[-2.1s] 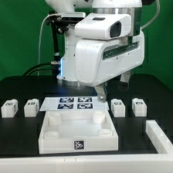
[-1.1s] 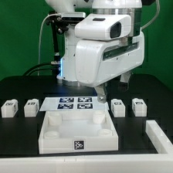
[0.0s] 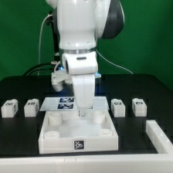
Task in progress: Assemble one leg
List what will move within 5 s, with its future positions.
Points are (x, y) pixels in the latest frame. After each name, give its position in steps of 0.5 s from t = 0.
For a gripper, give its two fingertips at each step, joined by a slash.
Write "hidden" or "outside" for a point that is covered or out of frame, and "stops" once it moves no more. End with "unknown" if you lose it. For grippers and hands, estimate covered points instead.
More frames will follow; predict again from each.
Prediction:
white square tabletop: (78, 131) (79, 130) (80, 130) (85, 133) (100, 138) (118, 140) (118, 142) stops
robot gripper: (83, 118)/(82, 105) (80, 121)/(79, 112) (79, 120)/(79, 115) (84, 121)/(84, 118) (99, 126)/(98, 122) (114, 128)/(113, 124) (115, 130)/(113, 124) (115, 134)/(111, 120) (116, 122)/(113, 108) (119, 112)/(123, 101) (123, 109)/(144, 100)

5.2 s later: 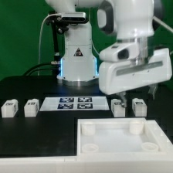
white table leg: (139, 107) (139, 107) (139, 107) (139, 107) (139, 107) (141, 107) (142, 107) (142, 101) (141, 88) (142, 85) (148, 80)
robot gripper: (124, 107)/(152, 99) (123, 106)/(154, 101) (128, 102)/(159, 98) (129, 104)/(160, 101) (129, 108)/(159, 106) (134, 109)/(152, 108) (137, 110)/(149, 109) (136, 104)/(149, 103) (134, 89)/(149, 87) (135, 82)/(152, 79) (139, 72)/(159, 68)

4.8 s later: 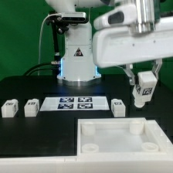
white table leg: (144, 88) (146, 82) (143, 86) (153, 106) (155, 120) (153, 126) (152, 129) stops
robot gripper: (136, 84)/(154, 81) (136, 74)/(157, 70) (133, 77)/(154, 73) (142, 98)/(165, 93) (144, 112)/(166, 107) (142, 119)/(164, 114) (140, 123)/(165, 117) (135, 124)/(170, 115) (134, 122)/(171, 113) (137, 119)/(171, 110) (139, 121)/(171, 111)

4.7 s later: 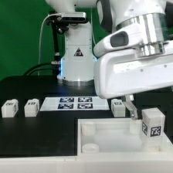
white table leg: (152, 129) (152, 129) (152, 129) (152, 129) (149, 129) (148, 129) (150, 129) (149, 129) stops
robot gripper: (139, 119)/(171, 109) (139, 123)/(171, 112) (139, 126)/(171, 116) (141, 126)/(166, 119) (138, 124)/(160, 123) (139, 120)/(155, 127) (142, 118)/(156, 128) (138, 120)/(169, 128) (127, 126)/(170, 124) (131, 126)/(168, 123) (137, 123)/(162, 126)

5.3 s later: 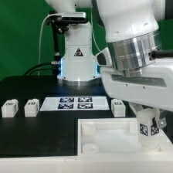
white table leg: (148, 129) (150, 129) (150, 129) (152, 130) (151, 130) (150, 130) (150, 130) (151, 130) (151, 130) (154, 130) (150, 130)
robot gripper: (139, 121)/(158, 128) (141, 121)/(158, 130) (135, 123)/(169, 128) (138, 126)/(171, 123) (141, 125)/(168, 124) (141, 123)/(160, 130) (141, 122)/(160, 131) (136, 123)/(171, 128) (135, 127)/(171, 123) (143, 128)/(171, 124) (137, 126)/(161, 129)

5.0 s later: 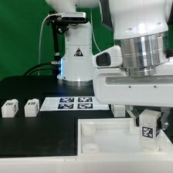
robot gripper: (137, 126)/(161, 129) (142, 123)/(156, 132) (139, 123)/(162, 133) (132, 127)/(171, 128) (132, 130)/(168, 125) (138, 127)/(159, 129) (142, 124)/(155, 133) (148, 123)/(156, 134) (142, 123)/(165, 134) (136, 124)/(171, 132) (132, 126)/(171, 128)

